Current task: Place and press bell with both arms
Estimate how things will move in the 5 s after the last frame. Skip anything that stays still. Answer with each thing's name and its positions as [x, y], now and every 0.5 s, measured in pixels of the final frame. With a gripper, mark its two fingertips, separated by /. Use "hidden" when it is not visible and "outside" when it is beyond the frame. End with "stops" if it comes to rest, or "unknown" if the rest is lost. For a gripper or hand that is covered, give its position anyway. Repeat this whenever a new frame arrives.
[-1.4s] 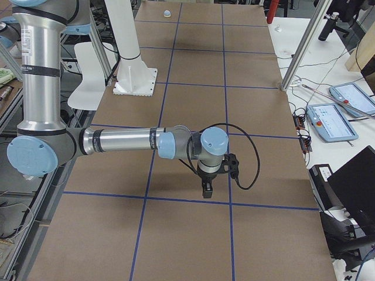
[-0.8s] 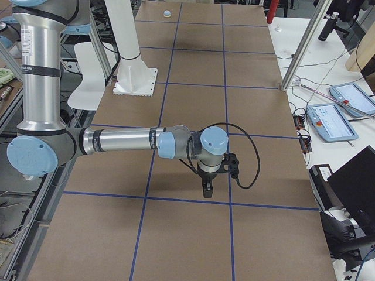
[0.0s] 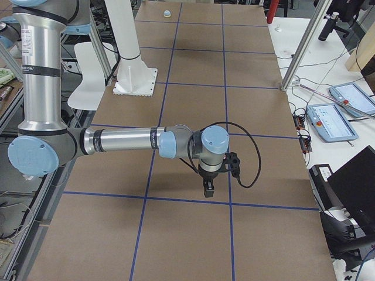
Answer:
robot's left gripper: outside outside outside outside/[186, 4] outside/[177, 4] [165, 9]/[175, 11] [162, 11]/[172, 12] stops

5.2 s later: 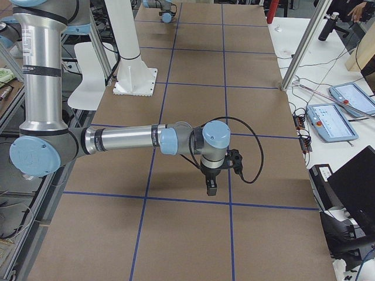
small blue and white bell: hidden hidden hidden hidden hidden hidden hidden [237, 23] [236, 42] [235, 61] [231, 75]
robot's left gripper: [162, 13]/[171, 14] [161, 14]/[170, 14] [162, 10]/[169, 11] outside outside outside [223, 2]/[228, 7] [236, 22]/[239, 27] [241, 47]/[242, 52] [237, 65]/[236, 71] [233, 76]/[232, 82]

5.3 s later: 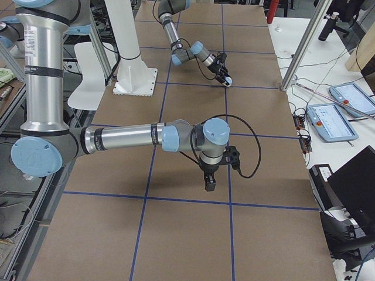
robot's left gripper: [230, 80]/[228, 85] [227, 81]/[225, 88] [235, 74]/[232, 81] [249, 59]/[248, 66] [246, 39]/[244, 46] [234, 24]/[232, 31] [227, 18]/[225, 24] [226, 14]/[223, 21] stops
robot's right gripper: [204, 169]/[208, 188] [204, 169]/[208, 188] [208, 165]/[213, 184] [223, 144]/[229, 160] [237, 103]/[240, 116] [231, 80]/[231, 90] [226, 78]/[226, 79] [225, 79]/[225, 79] [225, 82]/[225, 82] stops

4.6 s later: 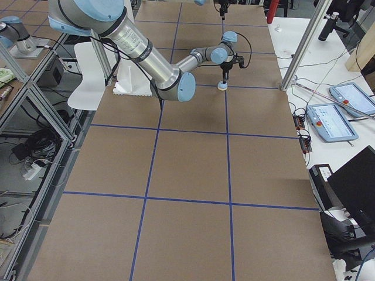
robot's left gripper: [225, 13]/[222, 20] [225, 13]/[222, 20] [225, 12]/[222, 19] [223, 5]/[220, 12] outside outside stops
robot's right gripper: [224, 84]/[224, 84] [224, 84]/[224, 84] [228, 80]/[228, 81] [229, 87]/[231, 96] [228, 118]/[234, 129] [220, 152]/[227, 168] [208, 175]/[212, 195] [202, 182]/[204, 203] stops

